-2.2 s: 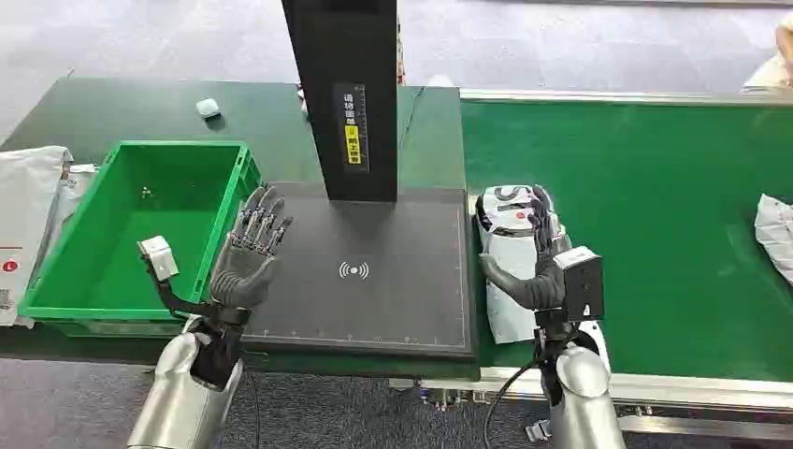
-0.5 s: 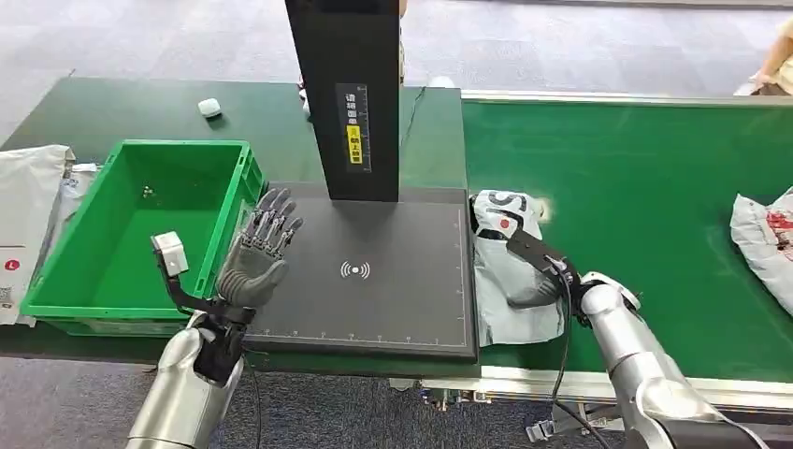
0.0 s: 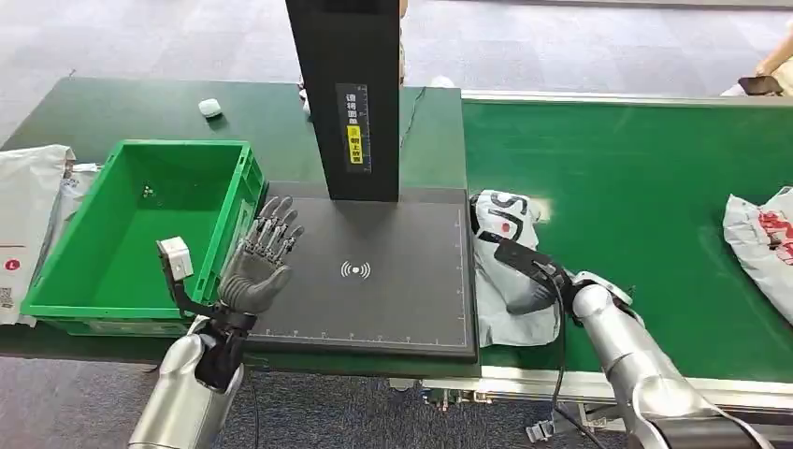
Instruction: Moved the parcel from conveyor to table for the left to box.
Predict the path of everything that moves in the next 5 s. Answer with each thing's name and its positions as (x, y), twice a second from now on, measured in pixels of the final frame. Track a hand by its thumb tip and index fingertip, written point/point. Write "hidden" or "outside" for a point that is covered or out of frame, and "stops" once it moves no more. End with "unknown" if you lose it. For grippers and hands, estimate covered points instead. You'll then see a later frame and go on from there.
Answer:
grey mailer bag with black letters: (514, 269) (513, 264) (512, 263) (517, 256) (636, 105) (506, 101) (383, 221) (380, 264) (376, 270) stops
white mailer bag with red print: (791, 263) (791, 263) (783, 263) (776, 263) (767, 263) (761, 264) (754, 264) (746, 265) (739, 264) (732, 264) (724, 264)
left robot hand: (290, 269)/(302, 228) (285, 270)/(299, 231) (279, 277)/(290, 238) (275, 278)/(286, 239) (264, 270)/(274, 231) (261, 254)/(272, 209) (251, 244)/(264, 202) (245, 246)/(254, 207) (242, 253)/(250, 209) (258, 259)/(258, 212) (272, 263)/(265, 215)
right robot hand: (508, 309)/(514, 253) (512, 294)/(509, 254) (514, 291)/(508, 254) (520, 285)/(515, 244) (615, 159)/(657, 131) (519, 169)/(535, 116) (416, 250)/(400, 209) (405, 278)/(391, 249) (401, 267)/(379, 204) (427, 216)/(447, 131) (455, 176)/(509, 91)

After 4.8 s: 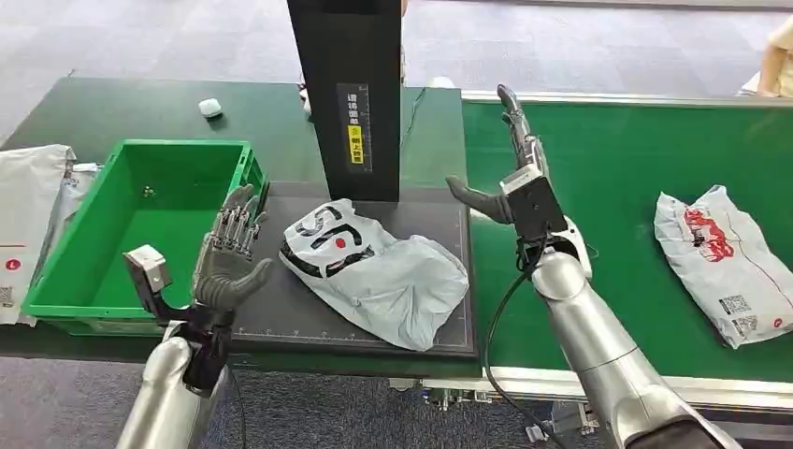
grey mailer bag with black letters: (378, 274) (378, 274) (378, 274) (374, 276) (372, 277) (371, 277) (366, 276) (351, 260) (316, 198) (267, 184) (94, 163)
white mailer bag with red print: (727, 264) (720, 264) (712, 263) (706, 263) (700, 263) (694, 263) (686, 263) (678, 263) (671, 263) (664, 263) (656, 262)
left robot hand: (270, 262)/(264, 215) (275, 264)/(268, 215) (378, 252)/(395, 206) (384, 272)/(404, 232) (387, 280)/(408, 242) (386, 281)/(408, 244) (378, 282)/(398, 253) (370, 265)/(381, 238) (347, 208)/(338, 169) (299, 192)/(282, 153) (123, 178)/(98, 137)
right robot hand: (449, 180)/(501, 86) (465, 170)/(523, 98) (456, 210)/(511, 150) (461, 209)/(518, 153) (464, 207)/(521, 154) (466, 206)/(523, 154) (471, 205)/(531, 153) (483, 209)/(545, 159) (519, 229)/(586, 182) (524, 230)/(592, 182) (528, 232)/(596, 183)

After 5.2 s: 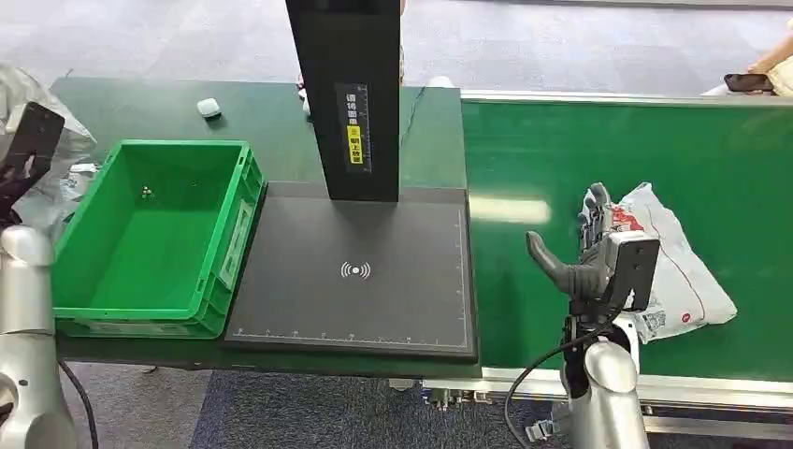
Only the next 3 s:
grey mailer bag with black letters: (25, 155) (67, 187) (109, 220) (122, 226) (131, 229) stops
white mailer bag with red print: (653, 262) (646, 262) (639, 262) (632, 262) (625, 262) (618, 261) (610, 260)
left robot hand: (52, 172)/(25, 130) (94, 191)/(79, 149) (135, 210)/(134, 167) (134, 197)/(107, 153) (134, 190)/(89, 144) (122, 169)/(82, 139) (156, 182)/(143, 149)
right robot hand: (530, 233)/(597, 184) (519, 228)/(582, 177) (507, 223)/(567, 171) (504, 224)/(564, 172) (502, 225)/(561, 172) (507, 224)/(568, 169) (502, 220)/(564, 162)

